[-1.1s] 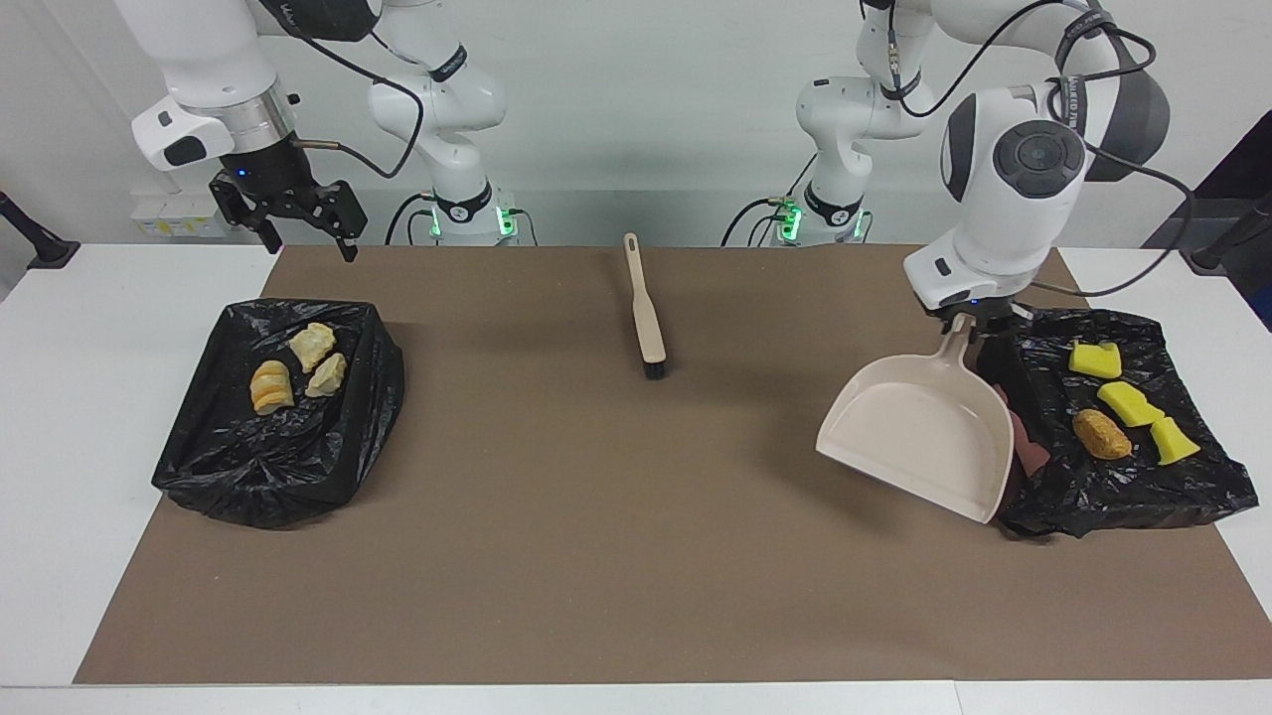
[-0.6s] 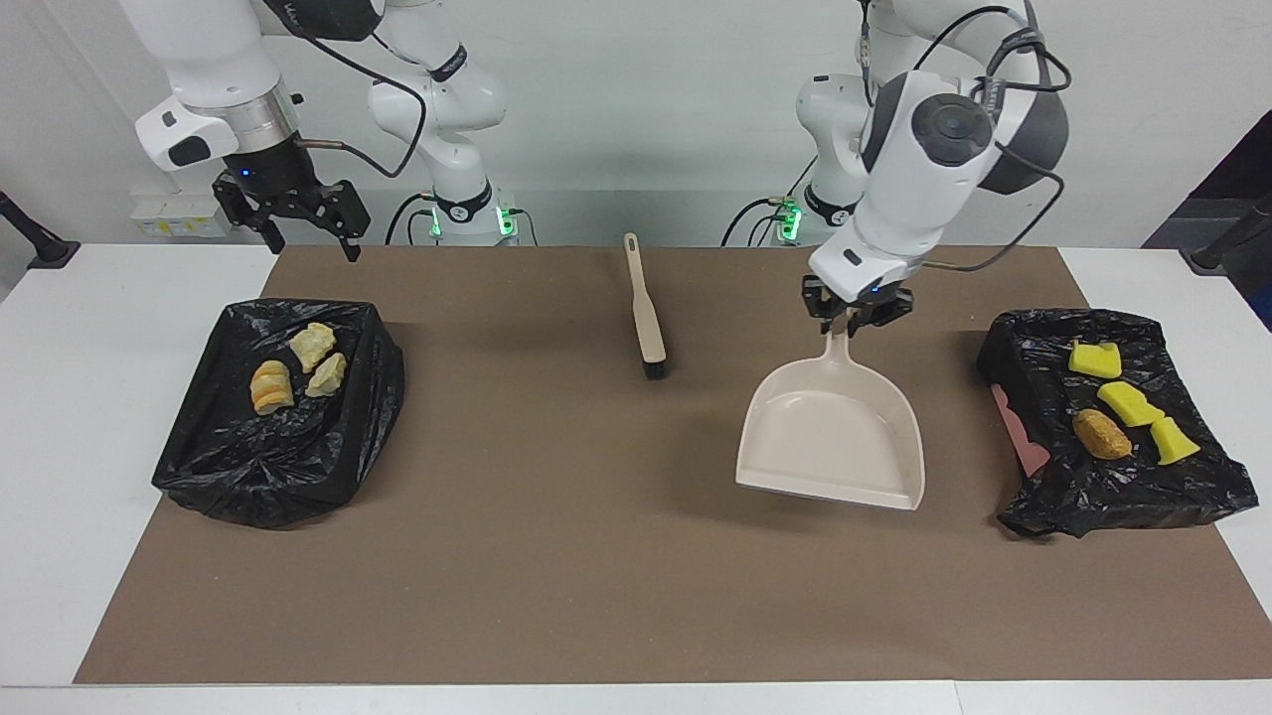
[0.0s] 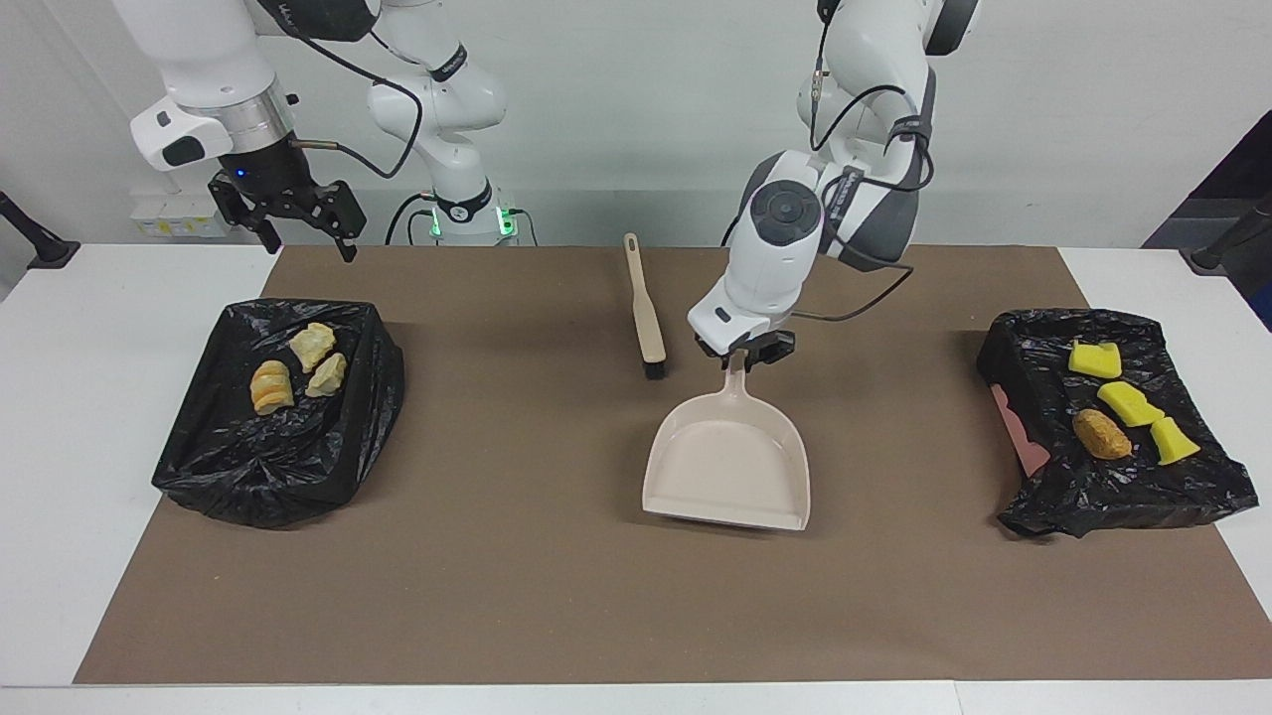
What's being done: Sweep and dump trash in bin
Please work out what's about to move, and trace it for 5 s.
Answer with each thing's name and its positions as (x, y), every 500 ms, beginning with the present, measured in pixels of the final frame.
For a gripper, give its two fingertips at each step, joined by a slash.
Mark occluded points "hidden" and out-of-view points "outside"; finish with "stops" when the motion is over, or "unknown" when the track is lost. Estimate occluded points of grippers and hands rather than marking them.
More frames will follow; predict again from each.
beige dustpan: (727, 455) (679, 480) (656, 489) stops
robot's left gripper: (726, 366)/(745, 368) (661, 395)/(680, 394) (629, 406)/(671, 404) (746, 445)/(805, 437) (865, 455)/(927, 452) (956, 405)/(1021, 405) (954, 335)/(1022, 336) (953, 299)/(1021, 301) (953, 279)/(1022, 281) (954, 267)/(1022, 269) (957, 264)/(1025, 266)

